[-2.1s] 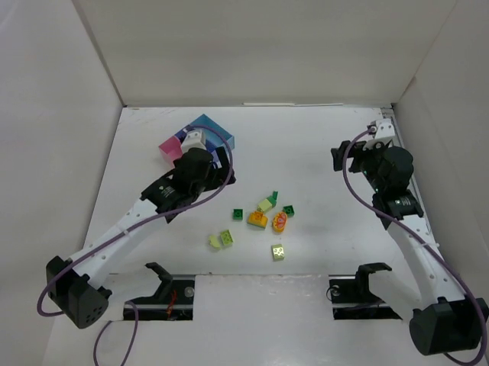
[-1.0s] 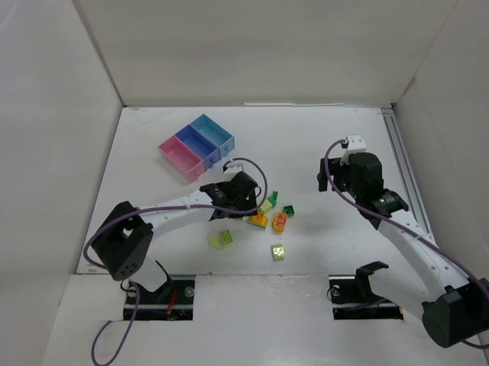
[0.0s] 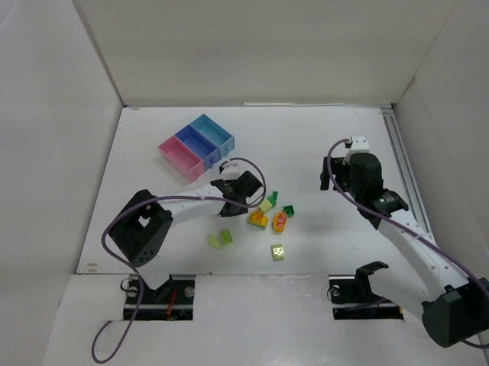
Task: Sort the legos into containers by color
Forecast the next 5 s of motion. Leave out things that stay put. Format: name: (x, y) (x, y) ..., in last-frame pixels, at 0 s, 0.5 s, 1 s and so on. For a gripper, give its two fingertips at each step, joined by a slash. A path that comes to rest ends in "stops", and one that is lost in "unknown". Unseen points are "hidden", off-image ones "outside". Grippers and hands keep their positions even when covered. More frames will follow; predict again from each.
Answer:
light green curved lego: (215, 242) (215, 242) (215, 242) (215, 242) (215, 242) (215, 242) (215, 242) hidden hidden hidden (201, 148)
robot's left gripper: (230, 210)/(238, 209) (178, 154)/(185, 149) (177, 152)/(185, 147) (172, 159)/(194, 145) (201, 190)/(228, 181) (196, 246)/(215, 234) (208, 250)/(217, 243) (212, 219)/(217, 216) (192, 137)/(196, 133) (190, 143)/(198, 138) (185, 156)/(209, 144)
robot's right gripper: (322, 175)/(347, 173) (313, 178)/(338, 174) (304, 184)/(328, 178) (292, 187)/(315, 179) (292, 200)/(315, 194) (294, 201)/(319, 195) (297, 199)/(322, 193) (299, 199)/(324, 193) (298, 197)/(324, 191) (297, 195)/(322, 190) (301, 198)/(327, 192)

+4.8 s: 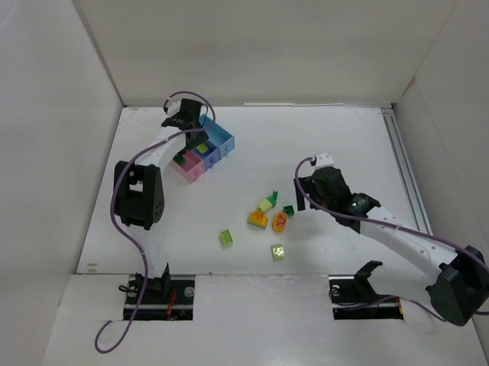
lime green studded lego: (226, 238) (226, 238) (226, 238) (226, 238) hidden hidden (202, 149) hidden hidden hidden (198, 160)
pale lime rectangular lego: (278, 252) (278, 252) (278, 252) (278, 252) (278, 252) (278, 252) (278, 252) hidden hidden hidden (270, 238)
robot's left gripper: (187, 150)/(200, 142) (210, 190)/(238, 182) (217, 241)/(241, 235) (224, 239)/(233, 236) (216, 175)/(224, 172) (196, 147)/(203, 143) (192, 152)/(207, 143) (188, 150)/(213, 136) (192, 188)/(217, 175) (191, 190)/(217, 177) (211, 196)/(234, 189)
robot's right gripper: (299, 197)/(324, 191) (302, 203)/(328, 197) (301, 216)/(326, 209) (301, 217)/(325, 210) (299, 200)/(324, 194) (286, 190)/(310, 181) (282, 215)/(302, 199) (271, 253)/(290, 238) (270, 260)/(288, 250) (269, 259)/(278, 256) (268, 247)/(276, 240)

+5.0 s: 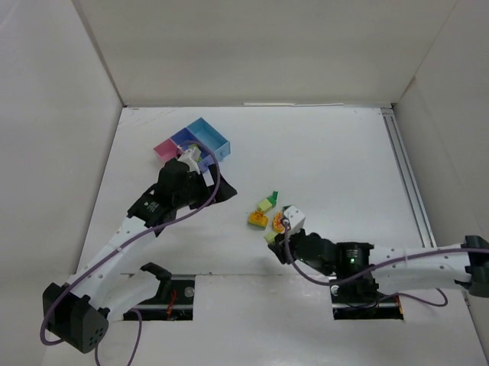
pale lime rectangular lego: (270, 238) (265, 228) (262, 220) (257, 213) (230, 184) (204, 154) (195, 144) (201, 156) hidden (201, 156) (201, 156)
robot's left gripper: (213, 197)/(236, 191) (239, 204)/(257, 210) (251, 211)/(263, 219) (261, 216)/(264, 219) (246, 180)/(252, 179) (196, 143)/(201, 140) (190, 139)/(195, 135) (184, 147)/(201, 136) (198, 158)/(223, 146) (205, 184)/(230, 174) (204, 184)/(230, 174)
robot's right gripper: (268, 244)/(275, 237) (256, 227)/(263, 217) (252, 223)/(259, 213) (253, 222)/(260, 213) (254, 220)/(278, 199) (279, 194)/(305, 184) (297, 178)/(323, 173) (300, 179)/(326, 176) (285, 202)/(307, 198) (283, 207)/(299, 204) (288, 210)/(297, 208)

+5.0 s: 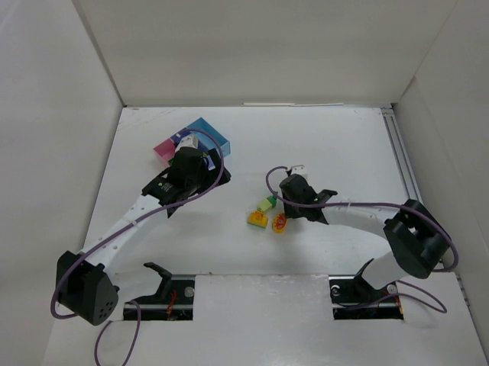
dark green lego block: hidden hidden (270, 197) (270, 202) (268, 201) (248, 184) (221, 161) (205, 138) (210, 133) (195, 142) (186, 151)
robot's left gripper: (204, 184)/(230, 174) (217, 184)/(241, 179) (254, 197)/(271, 203) (255, 195)/(271, 198) (265, 199)/(270, 200) (261, 188)/(266, 189) (214, 154)/(219, 151) (201, 135)/(207, 132) (208, 131)/(213, 128) (193, 140)/(198, 137) (174, 151)/(179, 147)
robot's right gripper: (288, 210)/(297, 208) (282, 202)/(290, 198) (265, 203)/(270, 195) (263, 206)/(267, 197) (261, 206)/(265, 196) (257, 209)/(268, 184) (265, 192)/(285, 173) (284, 177)/(306, 165) (286, 173)/(308, 163) (284, 177)/(306, 166) (284, 177)/(305, 166)

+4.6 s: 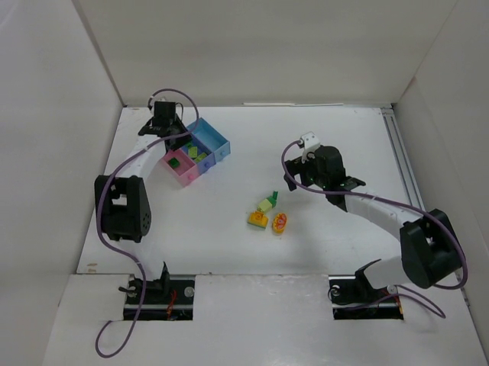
dark green lego block: (188, 145) (185, 153) (182, 162) (179, 169) (178, 169) hidden hidden hidden hidden hidden hidden
orange oval lego with red print: (280, 223) (280, 223) (280, 223) (280, 223) (280, 223) (280, 223) (280, 224) (282, 225) hidden hidden (264, 201)
robot's left gripper: (185, 142)/(190, 139) (173, 155)/(178, 152) (172, 159)/(177, 155) (168, 161)/(183, 150) (184, 159)/(207, 146) (192, 172)/(218, 160) (192, 172)/(218, 160) (190, 170)/(215, 158) (194, 170)/(220, 159) (242, 181)/(261, 181) (250, 189)/(268, 191)
robot's right gripper: (284, 176)/(306, 166) (284, 177)/(305, 167) (283, 178)/(304, 167) (284, 178)/(305, 167) (277, 207)/(299, 194) (270, 230)/(293, 220) (270, 226)/(292, 218) (275, 226)/(292, 220) (282, 229)/(296, 225) (269, 212)/(278, 199) (258, 209)/(265, 194)

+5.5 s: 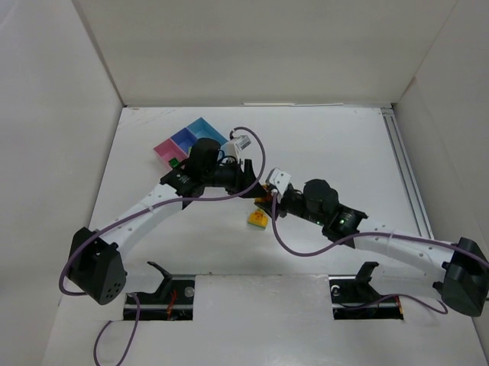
orange oval lego with red print: (264, 194) (255, 182) (232, 146) (199, 127) (204, 127) (206, 131) (207, 137) (211, 141) stops
robot's left gripper: (260, 191)/(266, 193) (259, 186)/(265, 188) (227, 143)/(234, 142) (195, 125)/(202, 122) (199, 125)/(206, 121) (202, 127)/(209, 124) (201, 128)/(212, 122) (202, 139)/(224, 129) (208, 177)/(232, 166) (204, 184)/(227, 173) (203, 185)/(226, 173)
robot's right gripper: (254, 202)/(262, 187) (253, 195)/(263, 180) (255, 190)/(276, 171) (286, 170)/(311, 161) (293, 169)/(317, 161) (296, 169)/(320, 162) (295, 170)/(318, 162) (276, 186)/(301, 179) (267, 194)/(288, 196) (268, 194)/(281, 196) (271, 194)/(277, 194)

